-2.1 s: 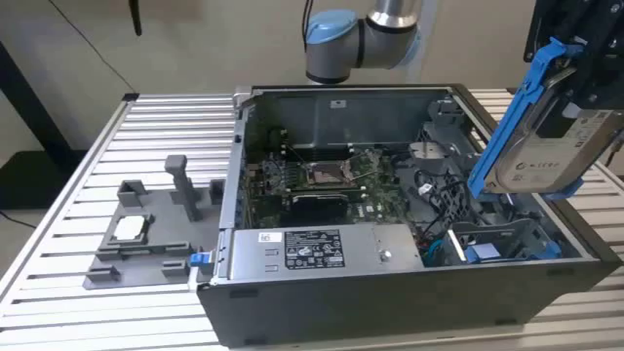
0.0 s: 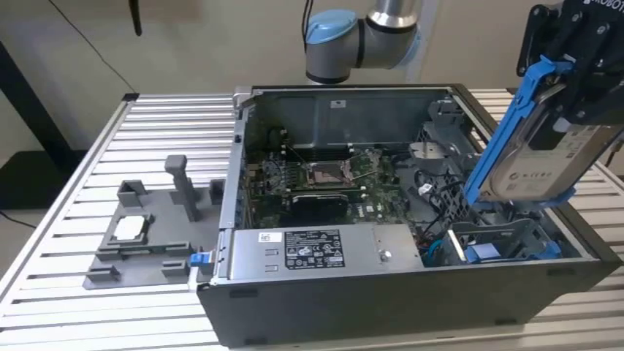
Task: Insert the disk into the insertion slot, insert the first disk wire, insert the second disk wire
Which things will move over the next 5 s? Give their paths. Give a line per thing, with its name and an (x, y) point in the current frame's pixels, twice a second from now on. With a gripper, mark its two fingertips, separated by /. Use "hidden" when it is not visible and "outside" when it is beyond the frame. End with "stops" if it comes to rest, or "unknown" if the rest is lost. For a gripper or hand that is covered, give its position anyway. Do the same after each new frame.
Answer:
hard disk in blue caddy: (553, 138) (548, 145) (545, 150) (543, 154) (541, 159) (541, 164) (541, 169) (538, 175) (535, 180) (533, 185) (532, 188)
gripper: (525, 132)/(539, 147) (522, 137)/(535, 153) (519, 143)/(532, 158) (516, 147)/(529, 162) (514, 150)/(527, 165) (517, 155)/(530, 170) (518, 160)/(531, 175) (515, 165)/(528, 181) (512, 171)/(524, 187) (510, 176)/(522, 191) (509, 178)/(521, 194)

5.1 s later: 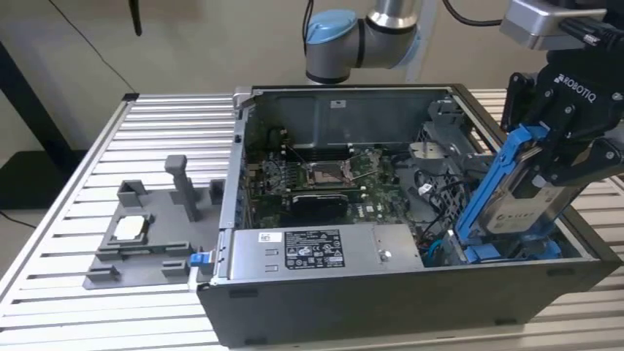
hard disk in blue caddy: (531, 188) (530, 191) (527, 195) (524, 200) (521, 205) (517, 210) (515, 213) stops
gripper: (509, 179)/(521, 195) (509, 181)/(521, 197) (506, 185)/(518, 201) (503, 191)/(514, 206) (499, 196)/(510, 212) (496, 201)/(507, 217) (494, 204)/(504, 220) stops

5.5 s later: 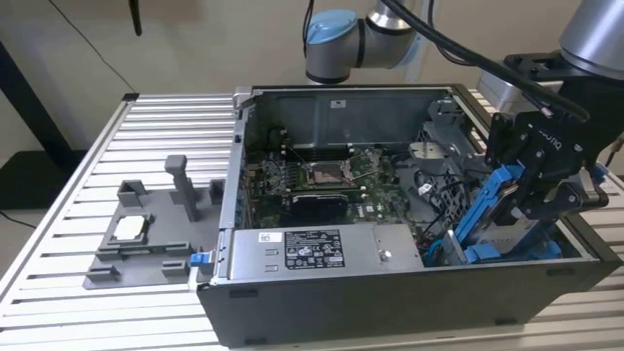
hard disk in blue caddy: (513, 217) (506, 229) (499, 240) (492, 252) (486, 263) stops
gripper: (492, 207)/(502, 222) (491, 206)/(501, 221) (489, 201)/(503, 222) (495, 192)/(510, 213) (501, 188)/(515, 209) (510, 185)/(526, 206) (512, 178)/(527, 197) (511, 175)/(526, 194) (511, 175)/(526, 193) (515, 178)/(524, 189) (517, 181)/(522, 187)

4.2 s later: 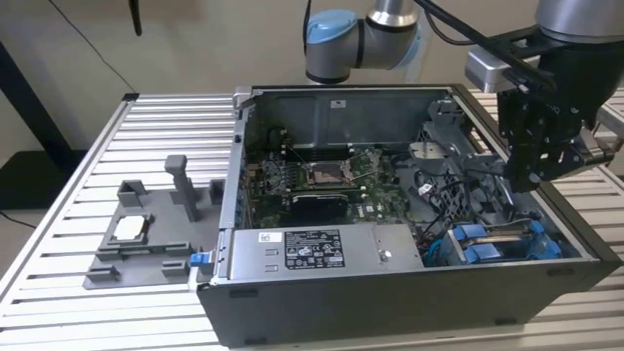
gripper: (511, 174)/(526, 192) (517, 181)/(522, 187) (517, 181)/(522, 187) (518, 181)/(523, 187) (519, 183)/(523, 189) stops

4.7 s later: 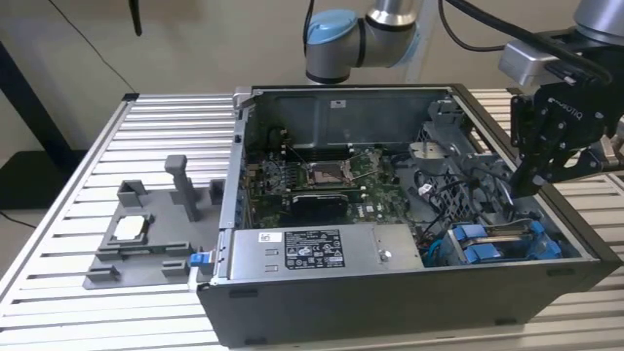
gripper: (519, 187)/(523, 193) (516, 189)/(521, 194) (514, 192)/(519, 197) (513, 196)/(518, 202) (512, 200)/(516, 206) (511, 204)/(515, 209) (510, 207)/(514, 212) (509, 209)/(513, 215) (508, 212)/(512, 218) (507, 215)/(511, 221) (506, 217)/(510, 223)

